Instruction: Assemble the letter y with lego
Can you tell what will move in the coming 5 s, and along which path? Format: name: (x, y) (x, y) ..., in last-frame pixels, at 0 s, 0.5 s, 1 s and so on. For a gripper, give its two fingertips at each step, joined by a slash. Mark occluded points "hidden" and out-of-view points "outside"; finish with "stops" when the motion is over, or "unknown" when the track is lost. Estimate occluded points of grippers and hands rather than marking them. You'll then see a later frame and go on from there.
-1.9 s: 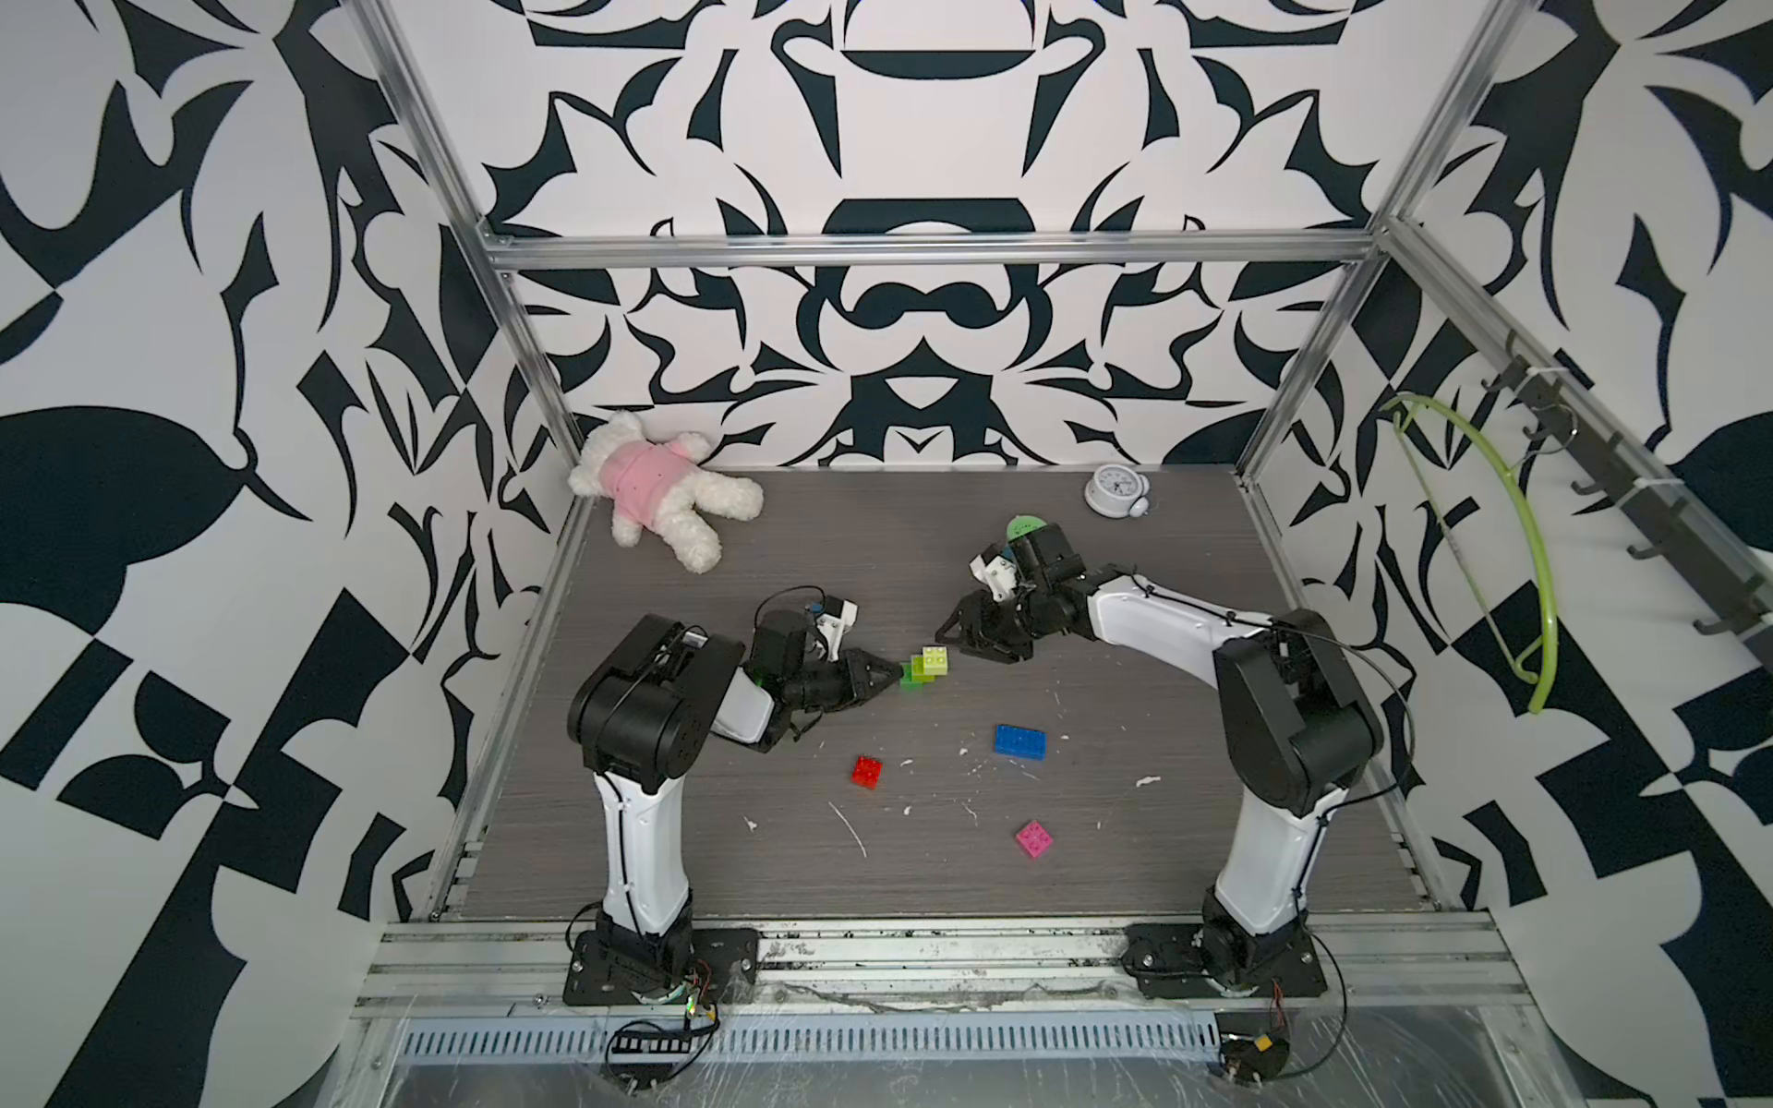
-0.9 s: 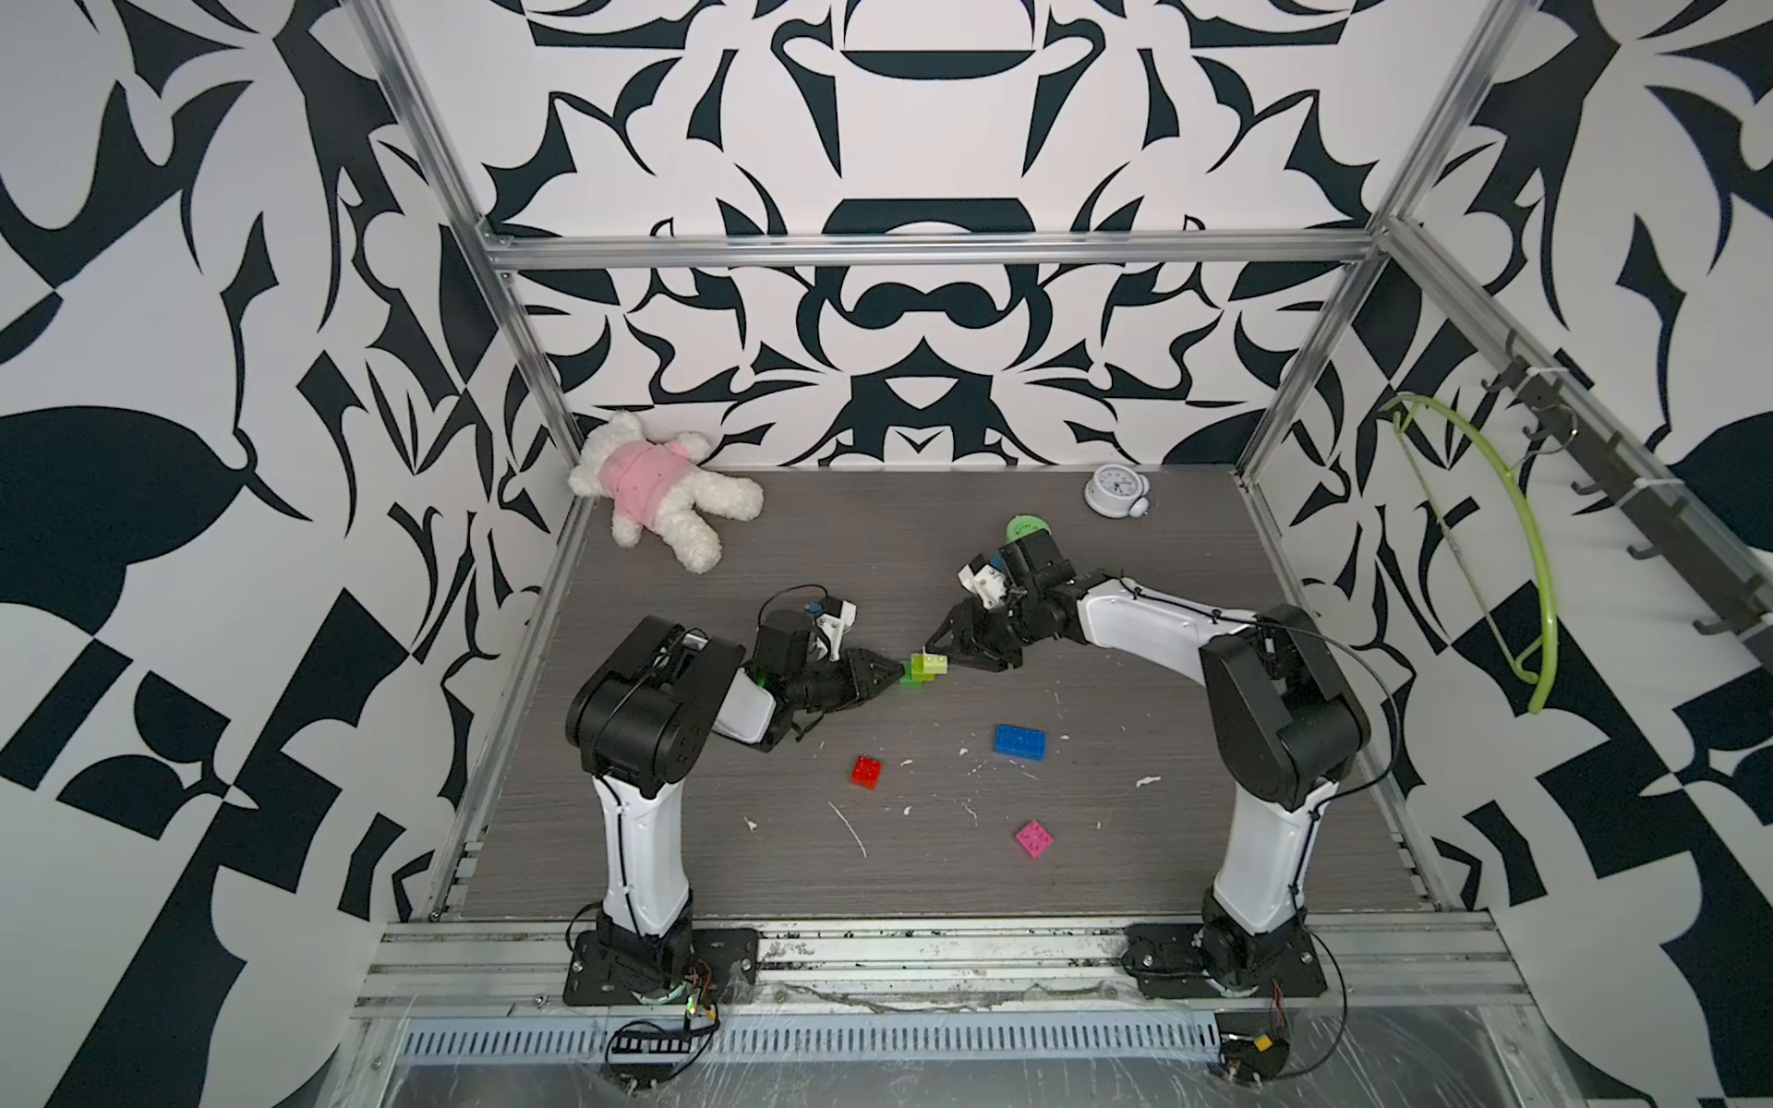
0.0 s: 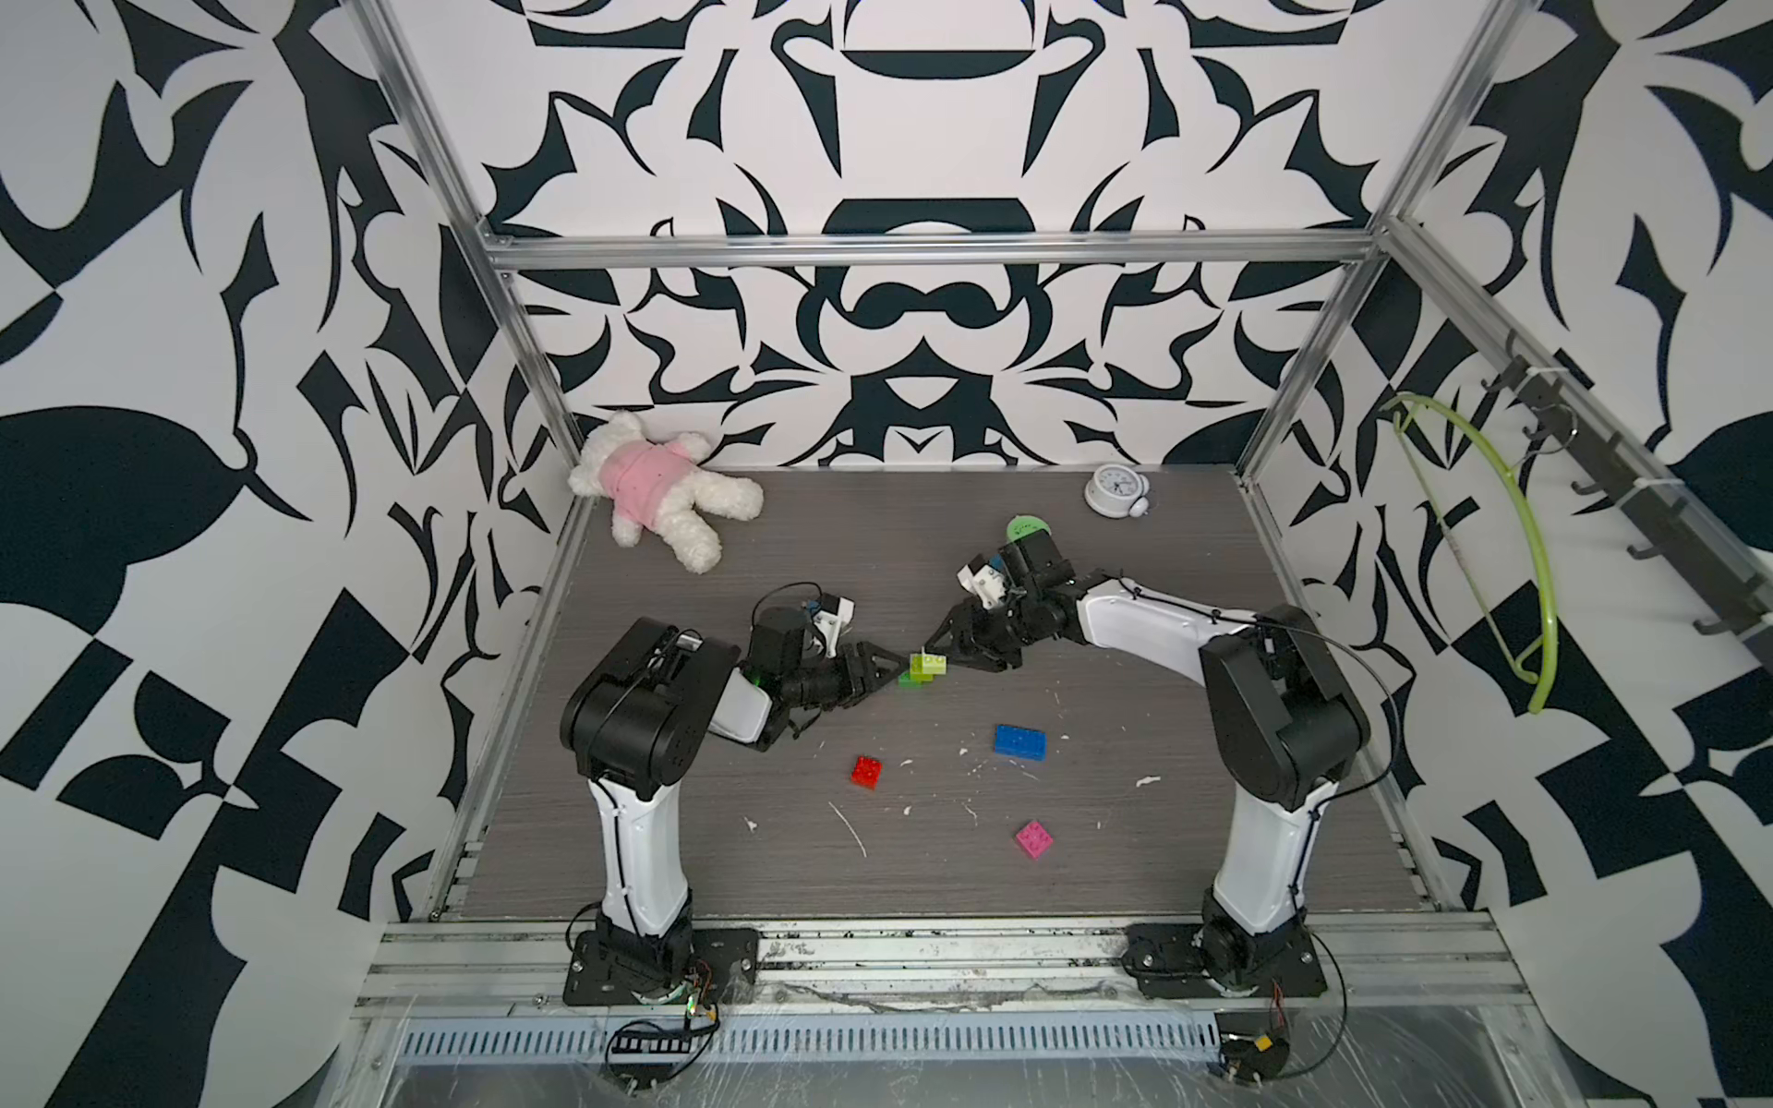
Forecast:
right gripper: (925, 648)/(947, 662) (925, 648)/(947, 662) (925, 648)/(947, 662) (925, 648)/(947, 662) (931, 645)/(953, 658) (950, 632)/(972, 643) (1008, 706)/(1025, 720) (897, 778)/(934, 806) (862, 778)/(900, 806) (860, 784)/(898, 810) (887, 798)/(926, 823)

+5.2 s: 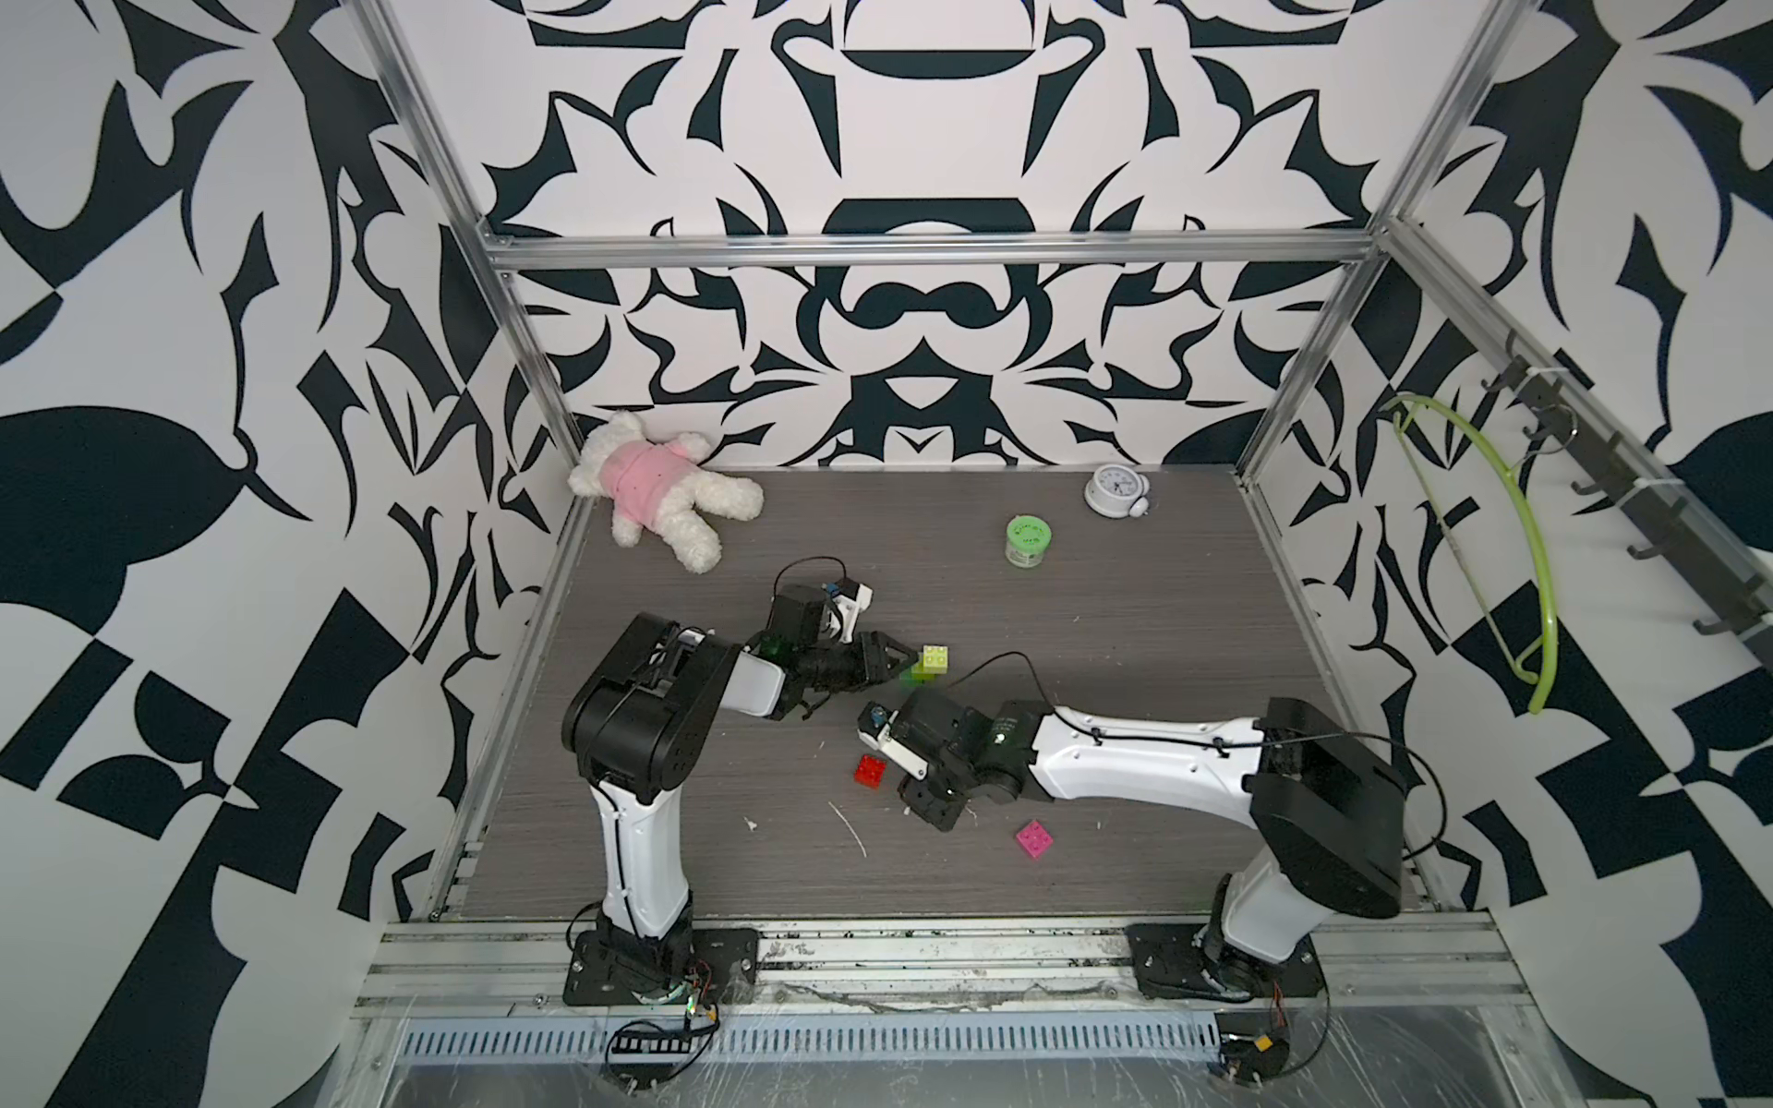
red lego brick: (867, 773) (867, 773) (867, 776) hidden hidden hidden (956, 812) (958, 809) (958, 809) (964, 798) (979, 771)
right gripper: (906, 806)/(945, 831) (888, 797)/(926, 824) (863, 794)/(901, 821) (881, 801)/(917, 825) (926, 815)/(961, 843) (928, 806)/(958, 831) (942, 803)/(967, 820) (945, 803)/(967, 817) (945, 805)/(967, 819) (952, 795)/(972, 809) (970, 766)/(983, 781)

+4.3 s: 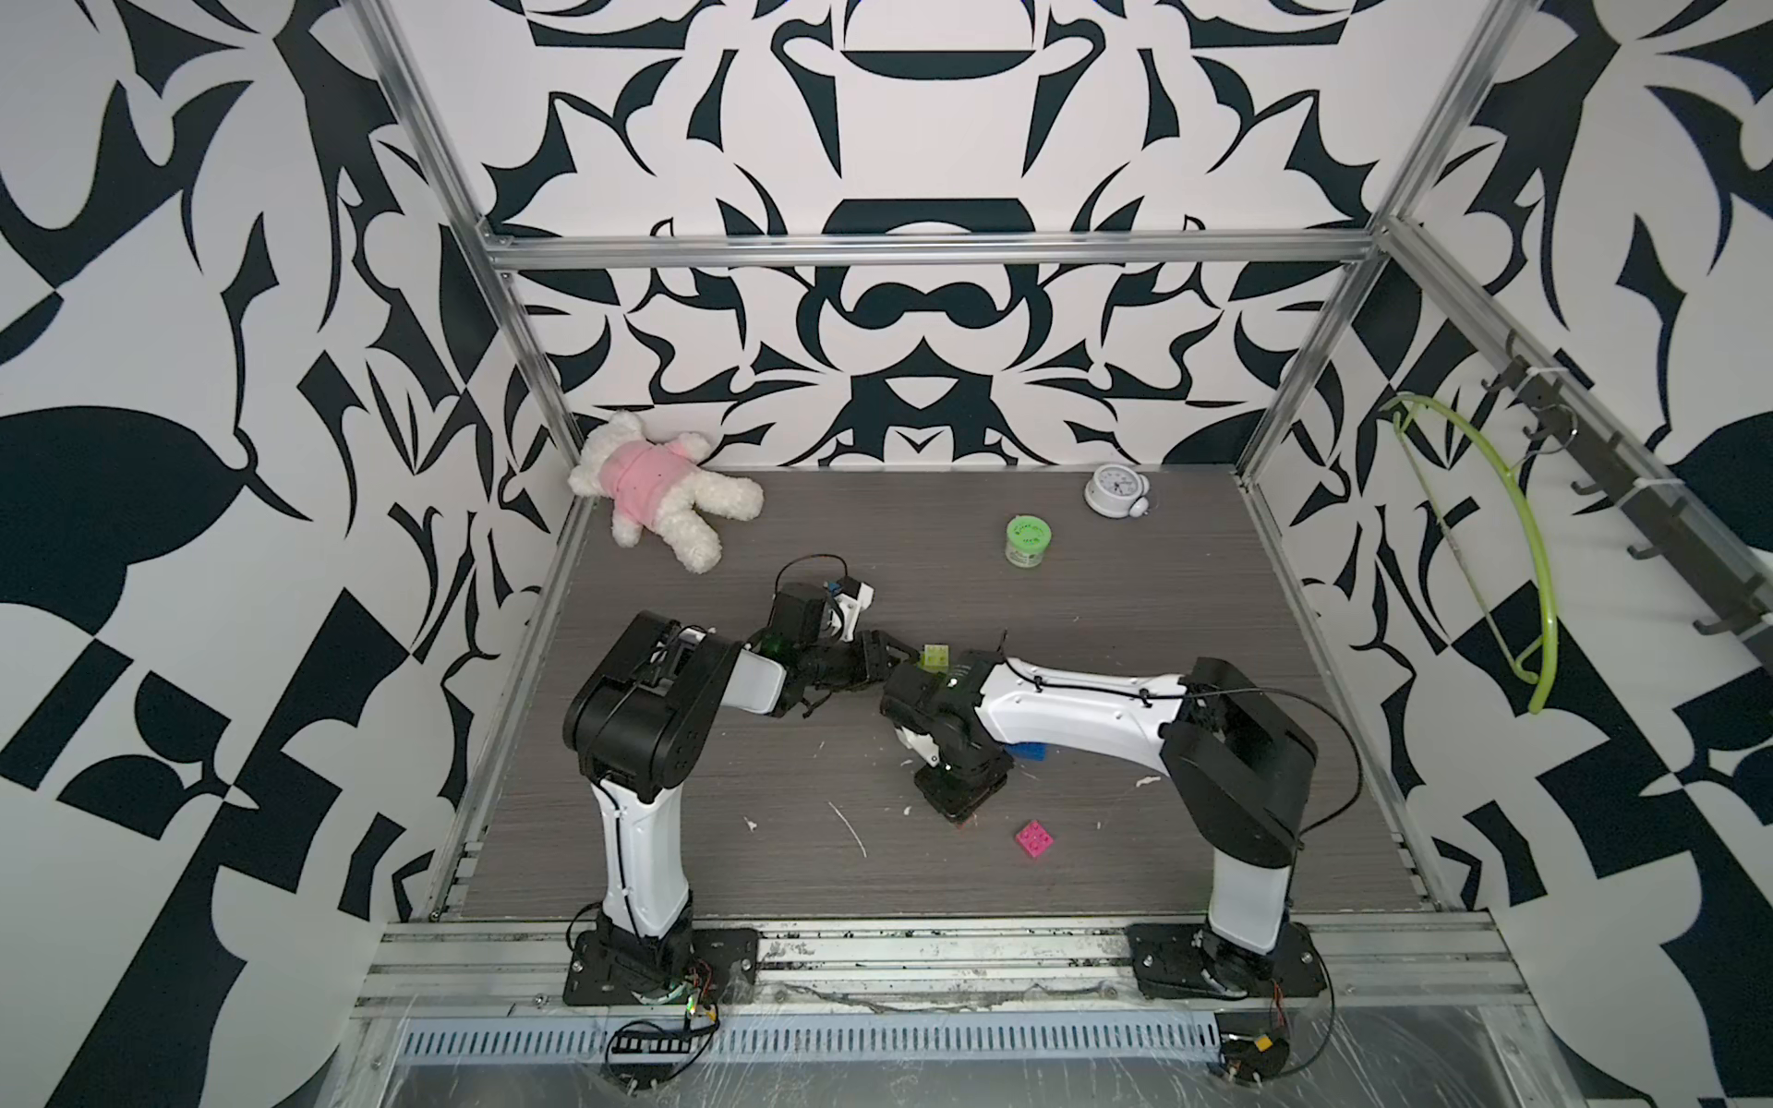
red lego brick: (958, 809) (973, 782) (988, 755) (1000, 735) stops
right gripper: (945, 806)/(967, 820) (962, 777)/(979, 792) (980, 749)/(991, 765) (995, 726)/(1000, 742) stops

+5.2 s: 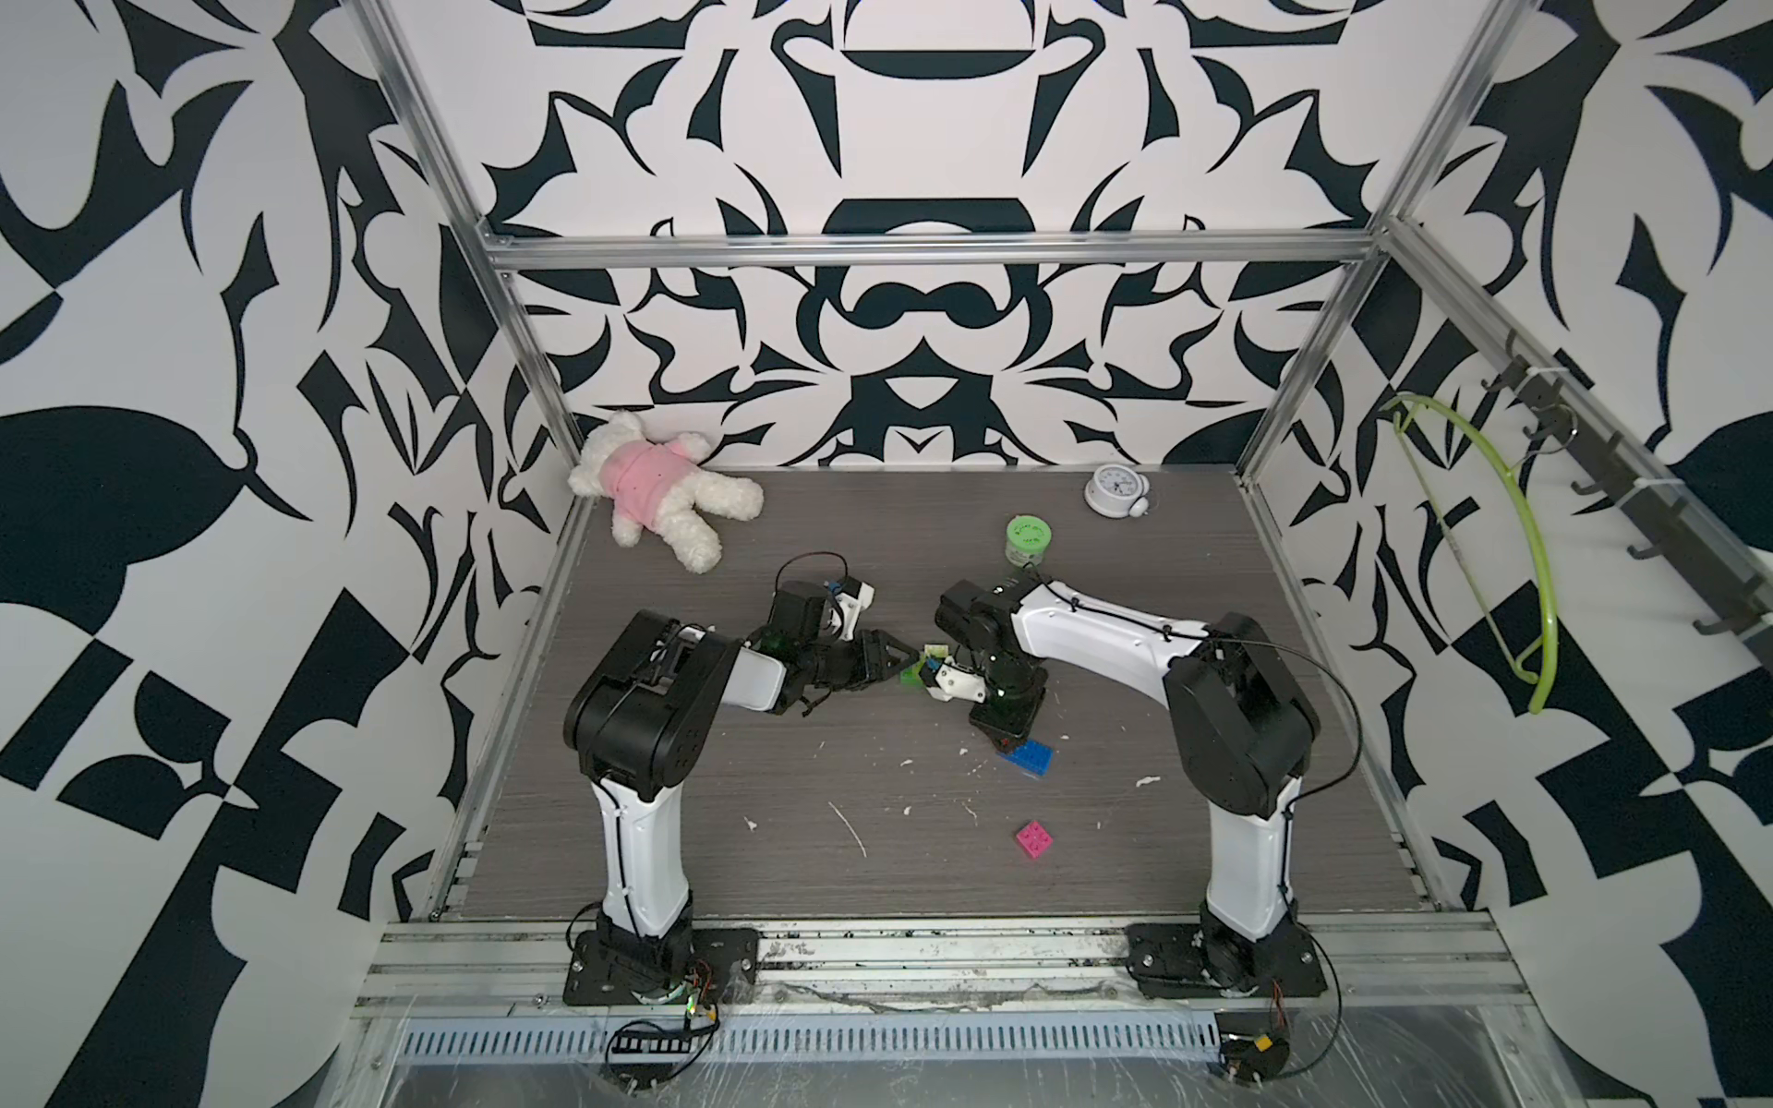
red lego brick: (1003, 737) (1001, 736) (999, 735) (992, 731) (978, 723) (964, 715) (956, 712) (956, 710) (956, 709) hidden hidden
blue lego brick: (1025, 753) (1024, 750) (1023, 747) (1016, 742) (1001, 733) (987, 724) (979, 720) (978, 720) (978, 720) hidden hidden
right gripper: (1003, 729)/(1003, 751) (1000, 726)/(1000, 747) (996, 724)/(996, 744) (990, 720)/(989, 740) (978, 713)/(976, 734) (966, 706)/(964, 728) (959, 704)/(954, 728) (970, 692)/(991, 717) (1012, 765)/(1033, 786) (1018, 808)/(1049, 813) (1012, 839)/(1059, 826)

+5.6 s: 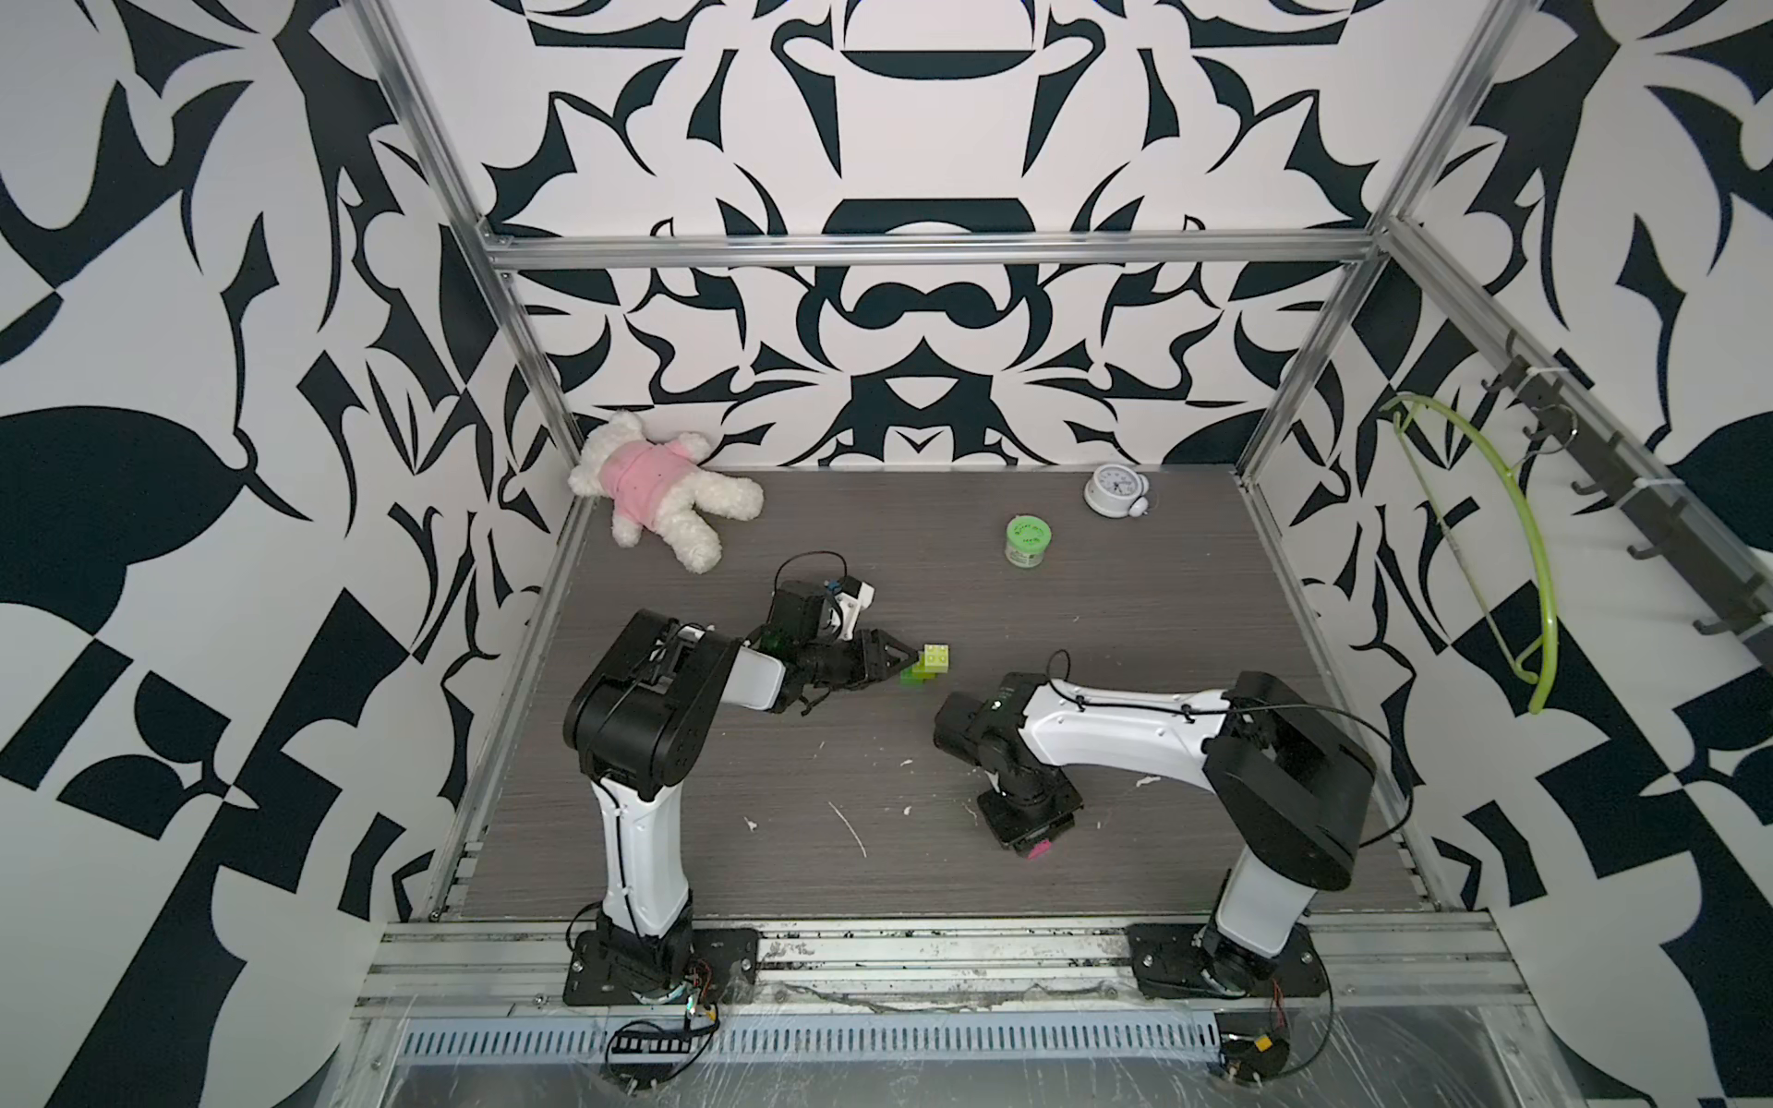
red lego brick: hidden hidden (956, 709) (956, 709) (956, 715) (958, 717) (963, 723) (996, 737) stops
blue lego brick: hidden hidden (978, 720) (978, 720) (978, 723) (981, 723) (978, 726) hidden (1025, 745) stops
pink lego brick: (1036, 839) hidden hidden hidden (1008, 720) hidden hidden hidden (1053, 742) hidden hidden
right gripper: (1017, 850)/(1055, 834) (981, 767)/(1008, 784) (1000, 722)/(1008, 740) (1008, 704)/(1008, 723) (1008, 709)/(1008, 729) (1008, 712)/(1008, 731) (1012, 718)/(1009, 738) (1044, 734)/(1041, 755) stops

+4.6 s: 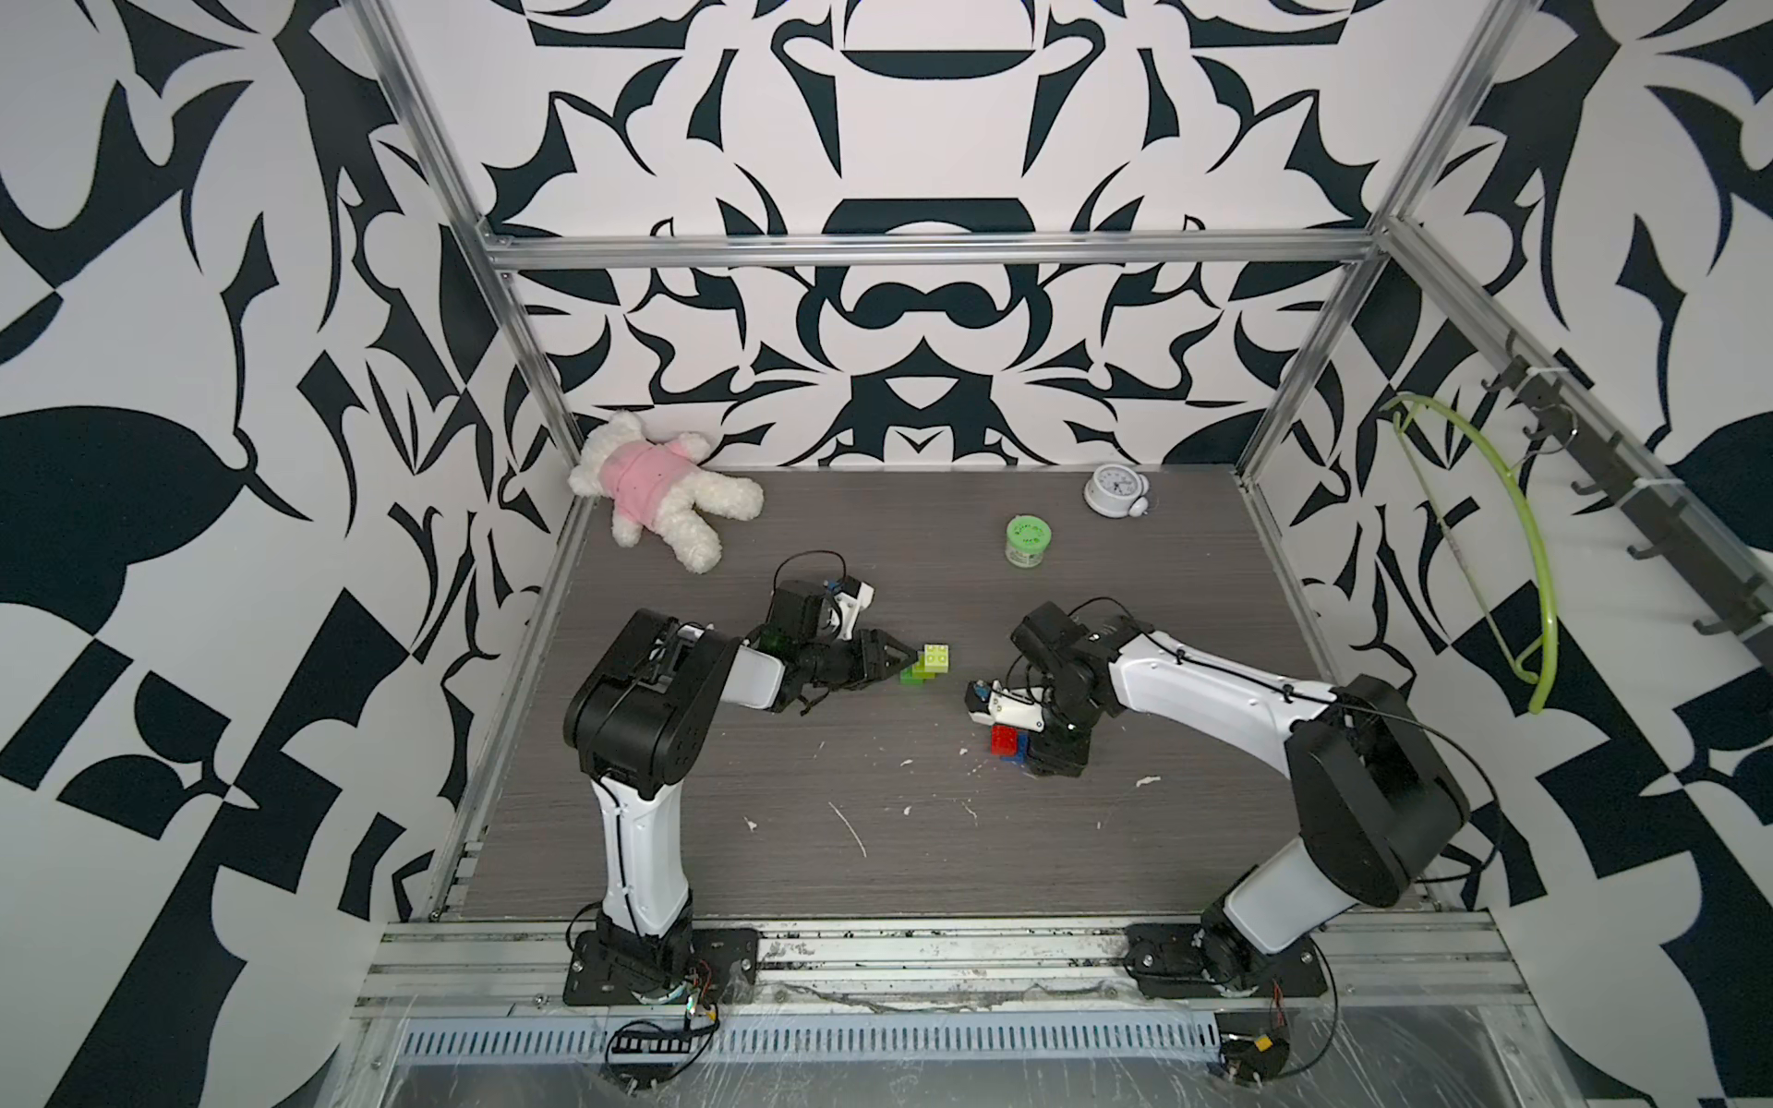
red lego brick: (1003, 740) (1003, 740) (992, 709) (981, 678) (950, 635) (924, 638) stops
blue lego brick: (1025, 745) (1025, 745) (1014, 716) (1003, 686) (972, 643) (946, 646) stops
right gripper: (1047, 748)/(1044, 773) (1036, 740)/(1033, 767) (1026, 711)/(1022, 738) (1017, 683)/(1011, 709) (983, 639)/(978, 664) (957, 637)/(955, 660) stops

